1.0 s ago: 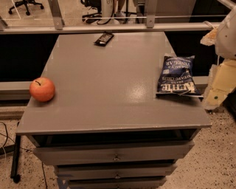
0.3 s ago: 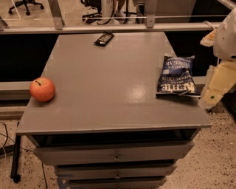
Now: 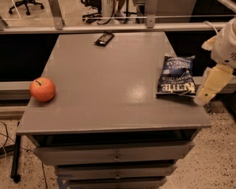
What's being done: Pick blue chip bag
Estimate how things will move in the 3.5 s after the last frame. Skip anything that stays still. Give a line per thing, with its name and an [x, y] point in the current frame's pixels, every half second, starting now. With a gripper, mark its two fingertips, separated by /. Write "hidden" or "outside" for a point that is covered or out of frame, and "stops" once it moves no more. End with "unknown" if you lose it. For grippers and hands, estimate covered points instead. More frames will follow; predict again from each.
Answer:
blue chip bag: [178, 76] [178, 76] [178, 76] [177, 77] [175, 75] [174, 71] [176, 66] [177, 63]
robot gripper: [198, 103]/[199, 90] [185, 93]/[190, 81] [174, 85]/[182, 74] [168, 82]/[174, 73] [168, 74]/[172, 69] [170, 65]/[173, 62] [172, 60]/[175, 56] [174, 56]/[177, 53]

